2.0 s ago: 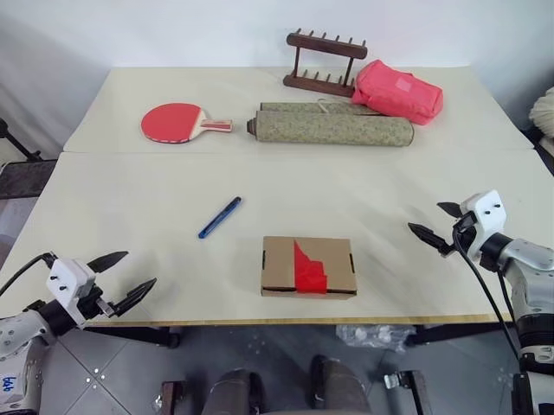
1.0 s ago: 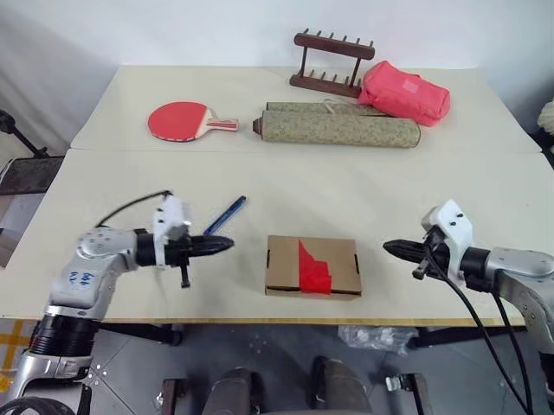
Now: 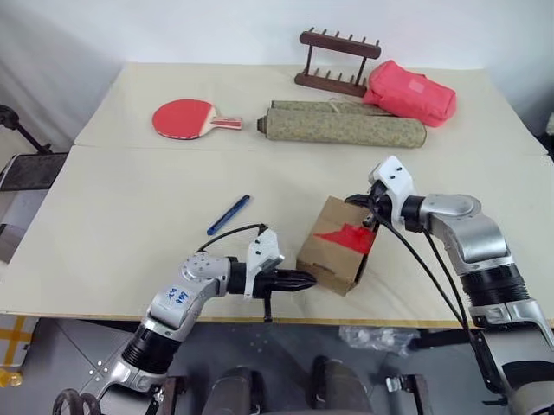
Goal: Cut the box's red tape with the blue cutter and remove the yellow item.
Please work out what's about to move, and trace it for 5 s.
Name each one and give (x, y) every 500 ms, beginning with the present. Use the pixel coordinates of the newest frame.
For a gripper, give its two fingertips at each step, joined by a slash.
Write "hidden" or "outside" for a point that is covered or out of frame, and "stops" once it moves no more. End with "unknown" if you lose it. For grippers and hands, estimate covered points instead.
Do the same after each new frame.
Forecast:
cardboard box with red tape: (338, 246) (338, 255) (332, 260) (331, 261) (344, 249) (342, 245) (345, 249) stops
left gripper: (316, 279)/(316, 282) (291, 240)/(291, 242) (304, 237)/(305, 240) (293, 250)/(293, 252) (329, 274)/(329, 277) (321, 268)/(322, 271) (316, 262)/(317, 265) (255, 239)/(259, 245) (211, 208)/(228, 227) (215, 207)/(228, 223) (223, 210)/(229, 220)
right gripper: (345, 199)/(345, 201) (379, 230)/(378, 232) (373, 216)/(373, 219) (377, 252)/(377, 254) (341, 208)/(340, 211) (366, 220)/(365, 222) (366, 225)/(365, 227) (394, 201)/(387, 209) (400, 196)/(383, 218) (399, 198)/(378, 225) (401, 197)/(378, 224)

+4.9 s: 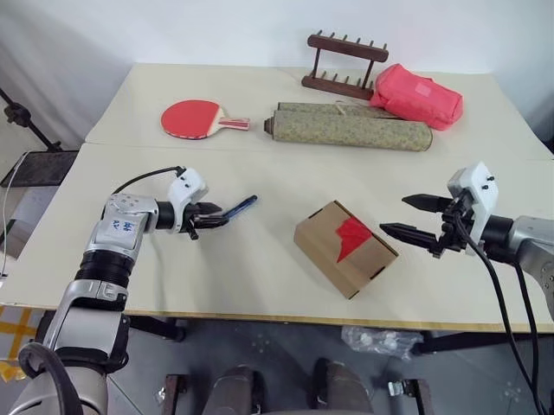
cardboard box with red tape: (345, 249) (345, 249) (337, 248) stops
blue cutter: (234, 212) (233, 212) (224, 241) (218, 280) (222, 283) (226, 286) (228, 287) (228, 288) (232, 273) (241, 239) (246, 211)
left gripper: (222, 209)/(229, 220) (225, 212)/(229, 219) (217, 243)/(218, 248) (207, 280)/(207, 289) (211, 280)/(210, 289) (216, 283)/(215, 292) (217, 284)/(216, 293) (217, 284)/(216, 294) (221, 270)/(221, 280) (229, 240)/(230, 249) (237, 213)/(239, 221)
right gripper: (402, 199)/(379, 226) (396, 188)/(374, 217) (337, 175)/(323, 216) (285, 231)/(271, 259) (264, 263)/(255, 277) (255, 278)/(251, 287) (239, 284)/(238, 294) (232, 286)/(231, 296) (234, 267)/(234, 276) (250, 223)/(252, 230) (259, 193)/(263, 198)

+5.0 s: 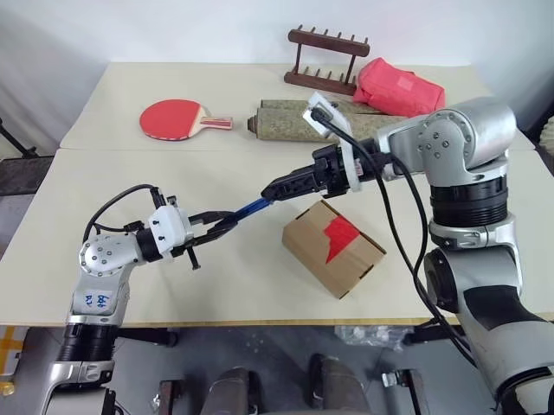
blue cutter: (246, 212) (255, 201) (255, 200) (255, 201) (257, 201) (268, 184) (278, 167) (311, 160) (360, 171) (365, 190) (364, 201)
left gripper: (236, 214)/(238, 222) (244, 200)/(248, 208) (244, 201)/(248, 209) (245, 203)/(248, 211) (245, 202)/(248, 211) (220, 211)/(231, 226) (194, 220)/(215, 242) (237, 231)/(251, 251) (304, 218)/(306, 223) (320, 229)/(321, 233) (324, 234)/(325, 238)
right gripper: (261, 193)/(264, 198) (239, 192)/(242, 198) (254, 188)/(257, 195) (253, 194)/(257, 200) (246, 201)/(250, 206) (263, 181)/(267, 187) (281, 162)/(283, 169) (315, 156)/(316, 163) (362, 169)/(362, 176) (365, 189)/(364, 196) (364, 200)/(363, 206)

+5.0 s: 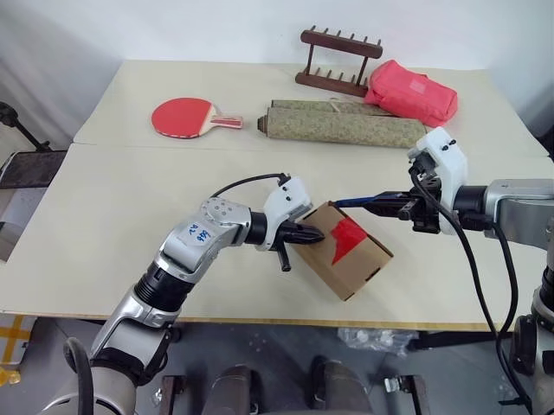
blue cutter: (364, 201) (368, 201) (372, 190) (375, 194) (377, 198) (379, 209) (384, 212) (396, 224) (419, 243) (449, 217) (452, 228)
left gripper: (324, 234)/(325, 238) (323, 236)/(324, 239) (323, 236)/(324, 239) (324, 236)/(325, 239) (325, 236)/(326, 239) (325, 236)/(326, 239) (334, 230)/(335, 234) (339, 230)/(340, 233) (338, 229)/(339, 233) (322, 223)/(323, 226) (318, 234)/(318, 237)
right gripper: (364, 200)/(363, 206) (368, 200)/(367, 206) (370, 189)/(370, 195) (373, 193)/(372, 199) (376, 197)/(375, 204) (379, 208)/(378, 214) (381, 211)/(380, 217) (396, 223)/(394, 231) (423, 243)/(420, 251) (451, 218)/(447, 226) (427, 210)/(423, 217)

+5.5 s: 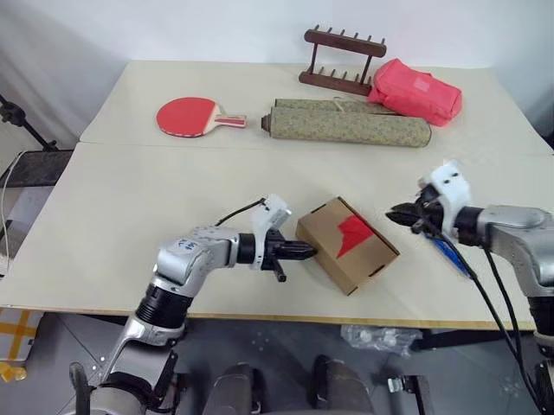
cardboard box with red tape: (347, 246) (338, 239) (325, 234) (322, 233) (322, 233) (322, 233) (321, 233) (318, 232) (315, 232) (319, 229) (332, 207)
blue cutter: (448, 252) (449, 253) (448, 252) (448, 252) (448, 252) (444, 250) (439, 248) (435, 247) (433, 246) (436, 247) (440, 247)
left gripper: (317, 250)/(317, 252) (309, 236)/(309, 238) (295, 227)/(295, 229) (305, 219)/(305, 221) (319, 214)/(319, 216) (313, 215)/(313, 217) (308, 215)/(308, 218) (305, 213)/(305, 215) (302, 211)/(302, 214) (302, 207)/(302, 210) (296, 220)/(296, 222)
right gripper: (390, 208)/(385, 215) (365, 221)/(364, 224) (352, 225)/(351, 229) (358, 204)/(344, 217) (371, 182)/(344, 204) (368, 198)/(354, 209) (357, 218)/(357, 220) (343, 219)/(343, 222) (332, 220)/(332, 224) (336, 218)/(336, 221) (340, 176)/(340, 180)

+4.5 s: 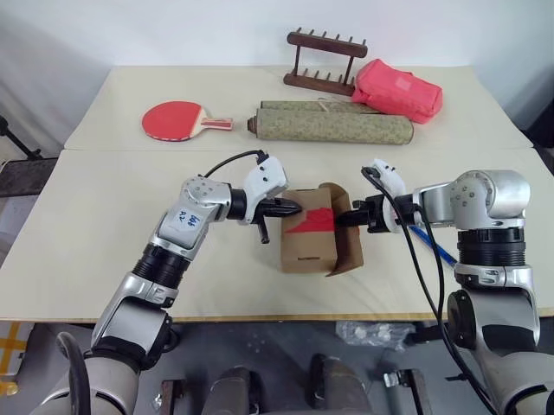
cardboard box with red tape: (319, 229) (332, 207) (331, 211) (328, 213) (324, 212) (318, 219) (324, 237) (332, 236) stops
yellow plush item: hidden hidden hidden hidden hidden (277, 222) (294, 231) hidden hidden hidden (303, 227)
left gripper: (302, 207)/(302, 210) (296, 220)/(296, 222) (287, 187)/(287, 189) (302, 187)/(302, 190) (306, 196)/(306, 199) (266, 227)/(264, 231) (265, 233)/(264, 237) (274, 210)/(276, 222) (285, 171)/(294, 197) (300, 161)/(309, 197) (304, 183)/(304, 223)
right gripper: (336, 218)/(336, 221) (340, 176)/(340, 180) (339, 181)/(339, 184) (336, 182)/(336, 185) (329, 180)/(329, 184) (352, 187)/(352, 191) (358, 218)/(358, 222) (372, 208)/(366, 217) (383, 197)/(363, 209) (387, 198)/(364, 208) (358, 214)/(358, 217)

